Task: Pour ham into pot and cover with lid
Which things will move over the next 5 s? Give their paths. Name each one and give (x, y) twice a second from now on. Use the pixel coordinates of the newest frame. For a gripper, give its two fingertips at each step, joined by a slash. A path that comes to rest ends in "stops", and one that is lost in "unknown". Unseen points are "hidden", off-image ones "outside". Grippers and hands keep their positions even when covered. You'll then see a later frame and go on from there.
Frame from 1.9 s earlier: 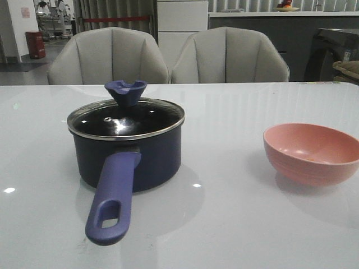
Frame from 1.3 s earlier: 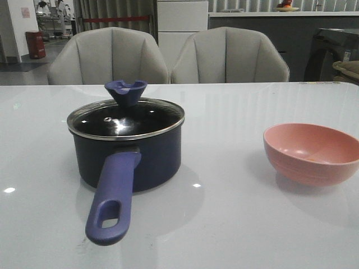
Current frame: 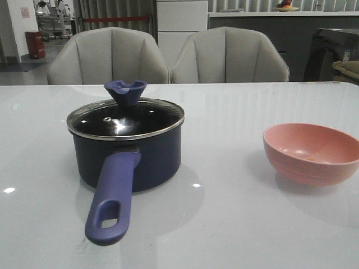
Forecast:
glass lid with blue knob: (126, 115) (126, 115) (126, 115) (126, 115) (126, 115) (126, 115) (126, 115) (126, 115) (126, 112) (126, 100) (113, 92)
left gripper: outside outside outside outside (38, 17)/(94, 10) (85, 41)/(136, 38) (97, 76)/(145, 78) (104, 91)/(152, 95) (108, 99)/(152, 101) (108, 84)/(151, 87) (96, 76)/(139, 81)

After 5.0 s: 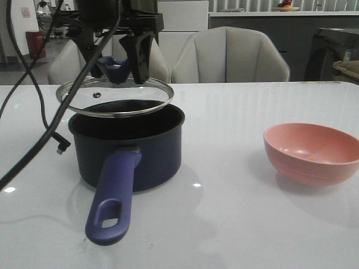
glass lid with blue knob: (115, 93) (69, 80) (34, 116) (0, 150) (2, 161) (3, 169) stops
left gripper: (98, 76)/(141, 82) (52, 63)/(97, 68) (26, 100)/(52, 104) (0, 136)/(7, 139) (0, 145)/(16, 148) (0, 151)/(22, 155) outside outside outside outside outside

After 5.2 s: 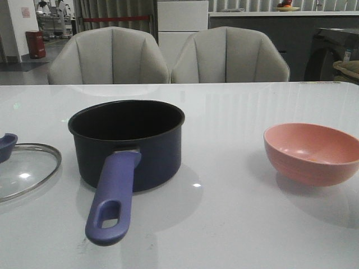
pink bowl: (312, 154) (312, 154) (312, 154) (312, 154) (312, 152) (264, 100) (212, 56) (151, 42) (152, 49) (143, 45) (136, 40)
orange ham slices: hidden hidden hidden hidden hidden hidden (216, 72) (157, 63) (160, 72) (150, 70) (143, 66)
right gripper: outside outside outside (339, 124)/(358, 125) (328, 161)/(358, 161) (284, 105)/(306, 108) (237, 59)/(253, 64) (182, 45)/(197, 50) (179, 47)/(193, 48) (169, 41)/(183, 40) (159, 32)/(173, 30)

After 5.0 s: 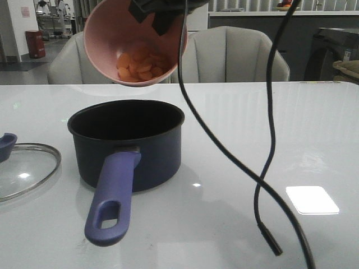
pink bowl: (136, 40) (136, 41) (138, 46) (123, 40) (118, 28) (126, 28) (140, 37) (153, 25) (163, 21) (133, 8) (144, 10)
orange ham slices: (142, 66) (144, 71) (145, 78) (128, 74) (114, 61) (116, 59) (127, 66) (143, 53) (155, 48) (126, 37) (140, 40)
right gripper: (159, 32)/(173, 31) (146, 27)/(159, 21) (151, 41)/(161, 31) (138, 37)/(149, 27) (140, 24)/(152, 18) (152, 27)/(166, 26) (166, 43)/(181, 44) (180, 30)/(195, 31) (192, 24)/(207, 26) (161, 6)/(177, 8) (153, 6)/(169, 5)

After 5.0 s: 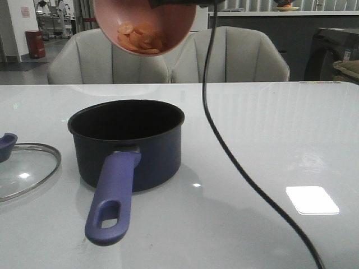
pink bowl: (145, 9) (124, 23) (129, 27) (135, 31) (165, 20) (246, 25) (323, 81) (319, 121) (318, 144) (318, 148) (318, 148)
orange ham slices: (141, 39) (128, 61) hidden hidden hidden hidden hidden hidden hidden hidden hidden
right gripper: (154, 4)/(169, 3) (144, 35)/(160, 35) (150, 43)/(165, 42) (156, 51)/(171, 50) (159, 55)/(174, 54) outside (352, 89)/(358, 94) (340, 123)/(358, 126) (327, 142)/(358, 142) (330, 114)/(358, 113) outside

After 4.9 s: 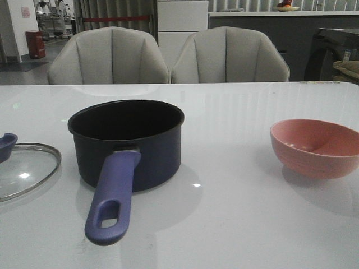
left gripper: outside outside outside outside outside outside outside (0, 76)/(5, 77) (0, 97)/(6, 100) (0, 127)/(13, 130) (0, 140)/(21, 144)

